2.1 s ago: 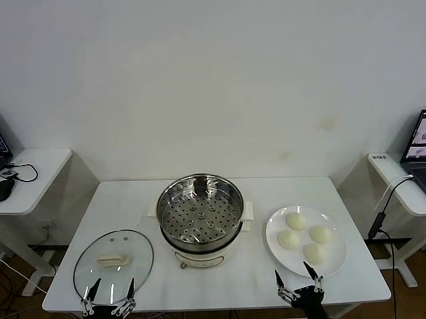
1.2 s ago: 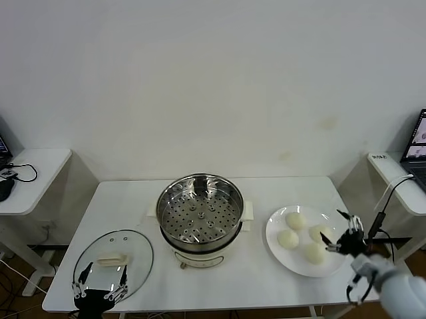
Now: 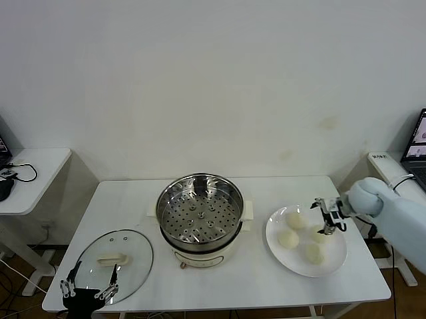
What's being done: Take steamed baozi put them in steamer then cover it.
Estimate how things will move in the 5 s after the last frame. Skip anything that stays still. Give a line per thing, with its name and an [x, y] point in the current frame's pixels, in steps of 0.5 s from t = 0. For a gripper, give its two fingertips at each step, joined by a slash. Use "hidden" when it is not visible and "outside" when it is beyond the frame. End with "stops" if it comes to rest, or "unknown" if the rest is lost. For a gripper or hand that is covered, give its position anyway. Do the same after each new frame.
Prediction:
white baozi: [296, 221] [295, 221] [295, 221] [296, 219] [295, 202] [270, 172] [224, 172] [203, 184] [201, 192] stops
robot's left gripper: [83, 262]/[117, 265] [80, 262]/[114, 265] [78, 263]/[112, 266] [79, 261]/[113, 264] [82, 257]/[116, 261] [80, 254]/[114, 258] [75, 252]/[108, 256] [72, 250]/[107, 253] [72, 249]/[106, 252] [71, 248]/[106, 251] [73, 242]/[107, 246]
robot's right gripper: [310, 209]/[315, 231] [298, 210]/[303, 231] [296, 213]/[300, 230] [296, 212]/[300, 227] [299, 194]/[303, 211] [267, 159]/[271, 176] [210, 165]/[220, 181] [194, 180]/[209, 191] [194, 188]/[210, 196] [191, 181]/[212, 192] [213, 161]/[229, 181]

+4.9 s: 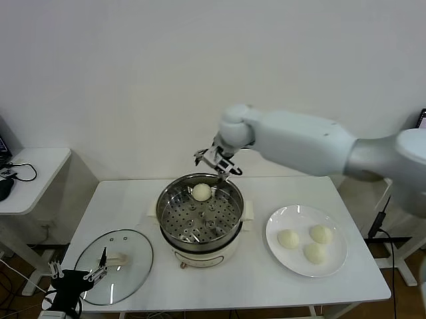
white baozi: [288, 239] [288, 239] [288, 239] [288, 239] [288, 239] [288, 239] [291, 225] [270, 193] [240, 185] [209, 197] [178, 208]
robot's left gripper: [72, 243]/[107, 248] [74, 238]/[108, 243] [75, 240]/[109, 246] [72, 243]/[105, 248] [71, 242]/[104, 247] [71, 242]/[104, 247] [71, 239]/[105, 244] [71, 235]/[104, 240] [64, 233]/[98, 237] stops
robot's right gripper: [203, 163]/[221, 182] [266, 174]/[277, 198] [298, 218]/[307, 242] [298, 226]/[306, 249] [287, 227]/[294, 249] [284, 230]/[289, 246] [290, 219]/[294, 236] [274, 176]/[277, 194] [219, 170]/[222, 188] [187, 191]/[190, 208] [178, 199]/[180, 216]

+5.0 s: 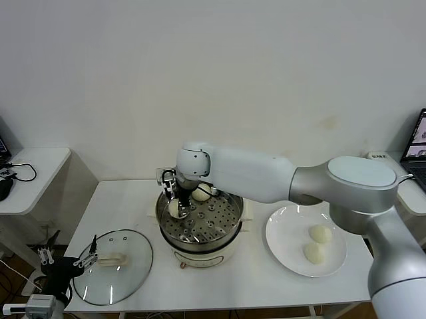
white baozi: [315, 253] [315, 253] [315, 253] [315, 253] [315, 253] [315, 253] [315, 253] [315, 252] [316, 251] [310, 222] [280, 178]
robot's right gripper: [178, 199]/[180, 216] [177, 195]/[181, 218] [198, 182]/[205, 205] [262, 187]/[272, 212] [308, 218]/[318, 244] [320, 236]/[330, 262] [318, 241]/[327, 266] [314, 242]/[320, 264] [314, 243]/[319, 261] [310, 216]/[315, 235] [277, 169]/[281, 188]

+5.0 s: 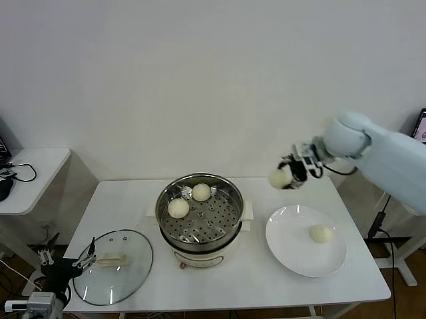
white baozi: [280, 178] [226, 186] [200, 212] [194, 227] stops
robot's left gripper: [61, 234]/[95, 238] [54, 234]/[89, 237] [51, 234]/[86, 237] [50, 235]/[85, 237] [49, 235]/[85, 237] [49, 232]/[84, 234] [55, 229]/[89, 233] [58, 230]/[92, 234] [57, 232]/[92, 235] stops
robot's right gripper: [277, 169]/[281, 188] [219, 174]/[228, 192] [190, 207]/[205, 221] [186, 222]/[203, 232] [183, 220]/[207, 232] [194, 196]/[217, 211] [253, 180]/[266, 203] [305, 201]/[314, 225] [326, 215]/[332, 239] [325, 222]/[330, 244] [320, 225]/[324, 243]

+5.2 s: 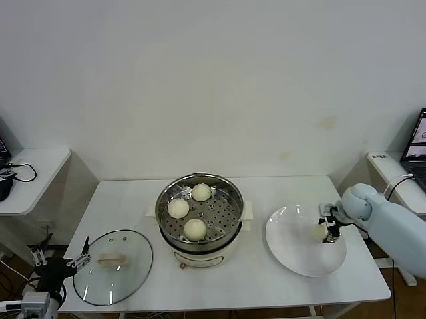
white baozi: [321, 233] [302, 203] [277, 180] [230, 184] [217, 198] [218, 202] [218, 207] stops
robot's left gripper: [54, 234]/[89, 237] [56, 231]/[91, 234] [56, 231]/[91, 234] [52, 230]/[88, 233] [51, 229]/[86, 232] [51, 229]/[86, 231] [51, 229]/[86, 232] [52, 228]/[87, 231] [57, 228]/[91, 231] [58, 224]/[92, 230] [61, 227]/[82, 242]
robot's right gripper: [321, 225]/[323, 242] [318, 207]/[321, 224] [275, 167]/[279, 186] [229, 175]/[232, 195] [220, 190]/[221, 209] [222, 197]/[223, 216] [221, 193]/[222, 216] [221, 181]/[222, 206] [234, 166]/[225, 191] [268, 155]/[246, 174] [329, 194]/[301, 200]

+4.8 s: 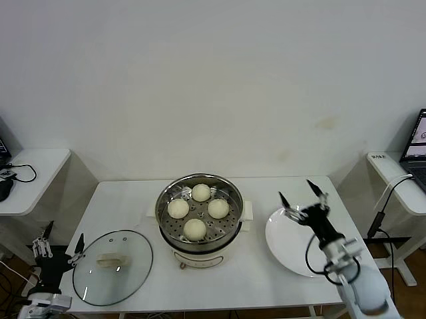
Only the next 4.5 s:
glass lid with cream handle: [113, 267] [113, 267] [113, 267] [113, 267] [113, 267] [111, 267] [110, 266] [102, 260] [83, 244] [71, 235]
robot's left gripper: [55, 222]/[85, 234] [79, 242]/[89, 259] [101, 244]/[104, 261] [107, 243]/[109, 260] [105, 237]/[107, 255] [105, 235]/[108, 252] [110, 241]/[112, 248] [108, 241]/[109, 242] [82, 226]/[83, 227] [75, 200]/[76, 202]
robot's right gripper: [308, 179]/[281, 189] [347, 211]/[318, 215] [356, 225]/[326, 226] [357, 231]/[327, 232] [352, 234]/[323, 235] [348, 236]/[319, 238] [345, 238]/[316, 239] [343, 237]/[314, 239] [336, 234]/[307, 237] [330, 236]/[301, 240]

